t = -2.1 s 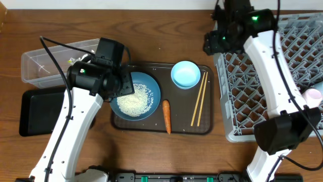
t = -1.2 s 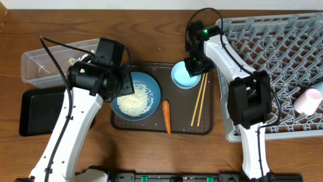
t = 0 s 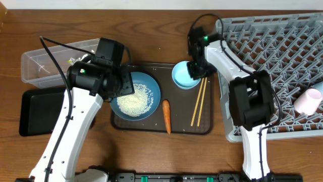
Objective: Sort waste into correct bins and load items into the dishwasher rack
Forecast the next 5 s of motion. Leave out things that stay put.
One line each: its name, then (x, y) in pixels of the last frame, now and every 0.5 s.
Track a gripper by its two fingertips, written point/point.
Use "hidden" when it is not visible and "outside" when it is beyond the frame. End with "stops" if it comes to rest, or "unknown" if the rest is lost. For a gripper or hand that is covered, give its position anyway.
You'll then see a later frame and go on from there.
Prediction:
small light blue bowl: (186, 75) (213, 58) (242, 39) hidden hidden hidden (313, 38) (297, 41) hidden (295, 43) (295, 43)
robot's right gripper: (195, 78)/(198, 77) (201, 72)/(201, 72) (264, 34)/(264, 34) outside outside outside (320, 43)/outside (293, 49)/(317, 47) (260, 46)/(287, 48) (198, 73)/(220, 70) (187, 103)/(203, 102)

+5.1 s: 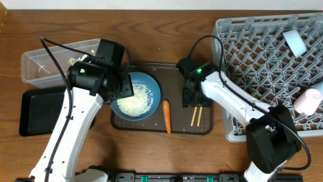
wooden chopstick: (198, 99) (198, 99) (200, 90) (202, 80) (213, 84) (225, 90) (232, 94) hidden hidden hidden hidden
wooden chopstick: (202, 99) (204, 100) (206, 100) (208, 100) (208, 100) (208, 100) (208, 100) (208, 100) (207, 100) (206, 100) (214, 86)
robot's right gripper: (187, 105)/(201, 105) (189, 113)/(198, 114) (193, 114)/(193, 114) (199, 99)/(199, 99) (229, 99)/(229, 99) (236, 99)/(236, 99) (232, 100)/(237, 99) (202, 90)/(213, 89) (202, 101)/(212, 101) (201, 103)/(206, 103) (202, 103)/(202, 103)

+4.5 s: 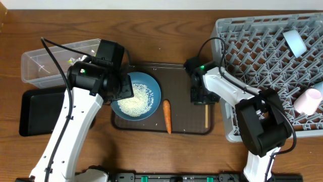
wooden chopstick: (206, 100) (214, 86) (221, 73) (227, 81) (232, 94) stops
robot's left gripper: (112, 93)/(128, 90) (112, 93)/(128, 90) (112, 93)/(128, 90) (112, 93)/(128, 90) (112, 93)/(128, 90) (113, 94)/(129, 90) (143, 101)/(158, 101) (162, 111)/(176, 111) (162, 114)/(176, 114) (163, 114)/(177, 115) (166, 116)/(173, 116)
robot's right gripper: (201, 103)/(206, 103) (202, 103)/(202, 103) (211, 82)/(211, 82) (238, 85)/(238, 85) (234, 87)/(237, 87) (210, 80)/(218, 78) (225, 82)/(237, 82) (230, 83)/(242, 83) (230, 84)/(242, 84) stops

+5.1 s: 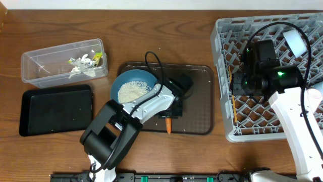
orange carrot: (167, 116) (160, 108) (103, 83) (62, 103) (55, 118) hidden (48, 127) stops
dark blue plate: (135, 94) (135, 94) (135, 94) (135, 94) (135, 94) (135, 94) (135, 94) (135, 94) (134, 94) (130, 95) (116, 93)
robot's left gripper: (166, 116)/(172, 116) (160, 106)/(165, 106) (101, 81)/(106, 79) (56, 103)/(59, 100) (48, 116)/(55, 104) (75, 84)/(87, 74) (141, 91)/(155, 90) (155, 98)/(168, 99) (156, 101)/(160, 101) (152, 102)/(152, 102) (145, 95)/(146, 95)
robot's right gripper: (232, 86)/(244, 86) (236, 86)/(248, 87) (238, 86)/(250, 87) (238, 87)/(250, 88) (238, 89)/(251, 90) stops

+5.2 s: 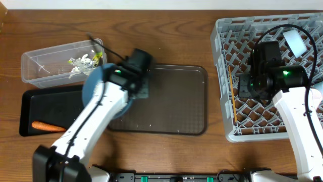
dark blue plate: (108, 92) (84, 96) (73, 99) (68, 96) (66, 93) (65, 93) (67, 92) (93, 89) (137, 91) (160, 93) (170, 94)
pile of white rice: hidden (85, 104) (74, 107) (68, 108) (69, 112) stops
robot's left gripper: (133, 90)/(133, 90) (105, 85)/(106, 85) (85, 82)/(85, 82) (68, 79)/(69, 78) (61, 80)/(61, 79) (59, 79)/(59, 79) (57, 79)/(57, 79) (98, 77)/(99, 77) (158, 88)/(158, 88) (184, 94)/(189, 95) (127, 97)/(140, 95)
robot's right gripper: (240, 90)/(252, 91) (240, 90)/(252, 91) (240, 90)/(252, 91) (240, 91)/(252, 92) (240, 91)/(252, 92) (240, 91)/(252, 92) (240, 91)/(252, 92) (240, 92)/(253, 93) (240, 92)/(252, 93) (239, 92)/(252, 93) (229, 82)/(246, 83)

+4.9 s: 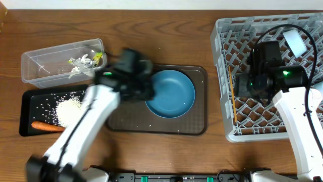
dark blue plate: (170, 94) (170, 94) (170, 94) (202, 61) (271, 24) (300, 28) (284, 36) (268, 43) (254, 50) (245, 55) (245, 55)
robot's left gripper: (148, 94)/(157, 94) (91, 105)/(108, 97) (90, 105)/(108, 97) (90, 105)/(108, 97) (90, 105)/(108, 97) (90, 105)/(108, 97) (90, 105)/(108, 97) (90, 105)/(108, 97) (90, 105)/(108, 97) (90, 105)/(108, 97) (97, 98)/(117, 92)
robot's right gripper: (235, 88)/(252, 89) (192, 73)/(207, 70) (187, 90)/(193, 90) (199, 78)/(199, 78) (313, 34)/(313, 34) (322, 39)/(322, 39) (299, 41)/(299, 41) (260, 57)/(285, 53) (248, 55)/(278, 55) (226, 74)/(255, 70) (222, 75)/(250, 71)

